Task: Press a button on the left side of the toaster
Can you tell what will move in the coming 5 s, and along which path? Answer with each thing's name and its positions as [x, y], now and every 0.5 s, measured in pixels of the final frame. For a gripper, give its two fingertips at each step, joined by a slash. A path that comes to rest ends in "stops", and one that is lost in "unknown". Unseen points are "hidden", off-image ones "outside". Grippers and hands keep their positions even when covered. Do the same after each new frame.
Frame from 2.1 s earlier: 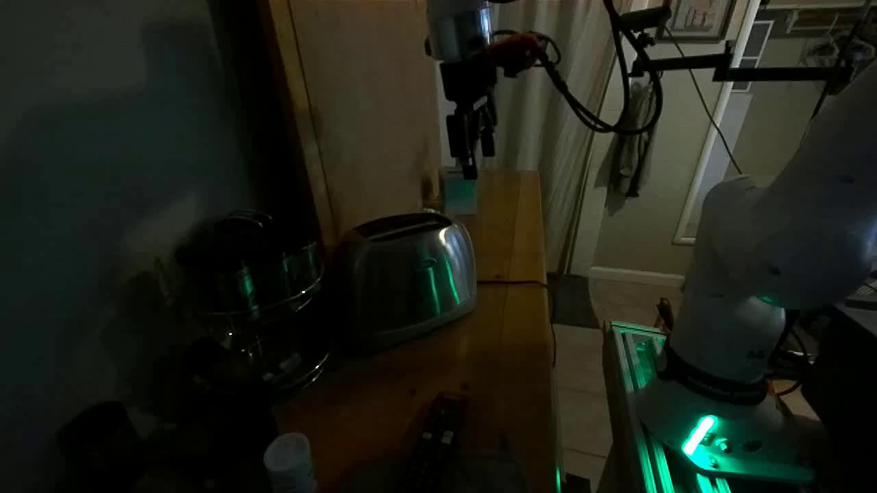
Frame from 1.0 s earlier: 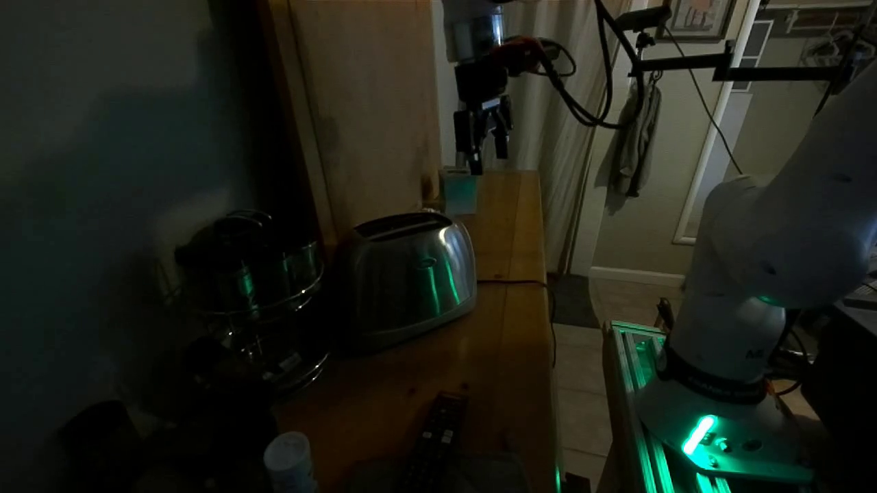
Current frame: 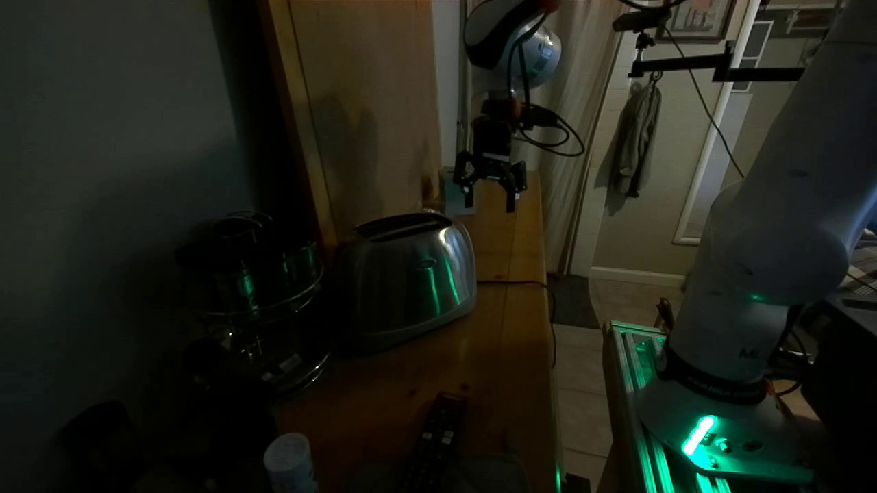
gripper: [510, 212]/[472, 209] [509, 216]/[470, 212] [510, 228]/[478, 223] [506, 243]/[495, 242] [502, 248]/[502, 248] [495, 243]/[495, 243] [493, 244]/[493, 244] [492, 250]/[491, 250] stops

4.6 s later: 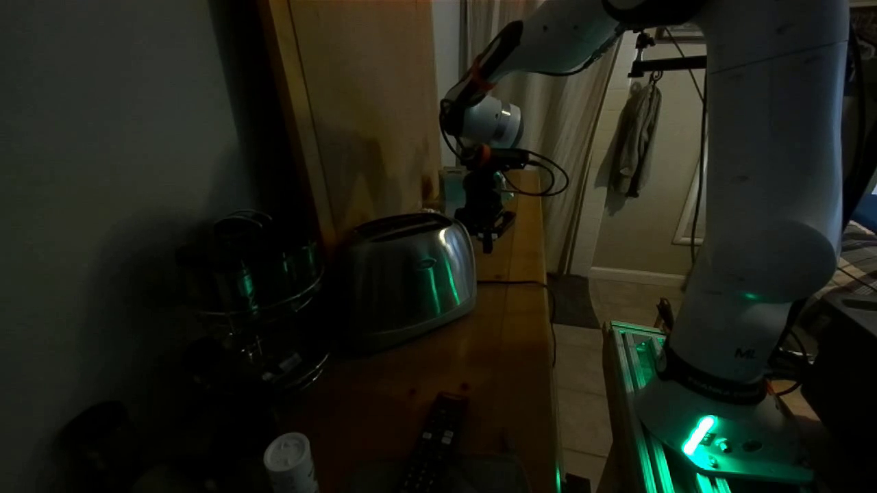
gripper: [491, 252]/[491, 252] [491, 254]/[490, 254] [485, 253]/[484, 253] [478, 256]/[477, 256] [476, 259]/[475, 259] [475, 262]/[475, 262] [483, 266]/[483, 266] stops

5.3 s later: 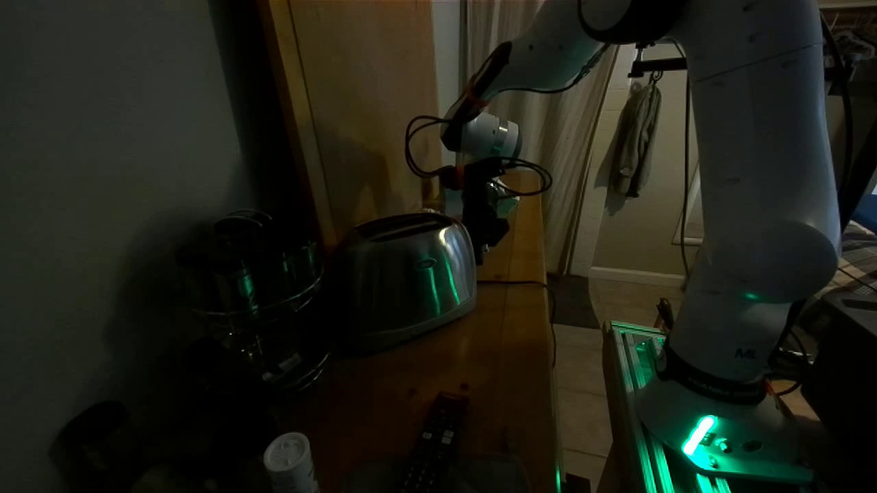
gripper: [481, 264]/[481, 264] [480, 264]/[480, 264] [480, 264]/[479, 264] [480, 264]/[479, 264] [480, 264]/[479, 264] [479, 264]/[479, 264] [491, 260]/[479, 263] [500, 238]/[468, 243] [486, 216]/[446, 213] [478, 205]/[436, 199] [479, 207]/[438, 202]

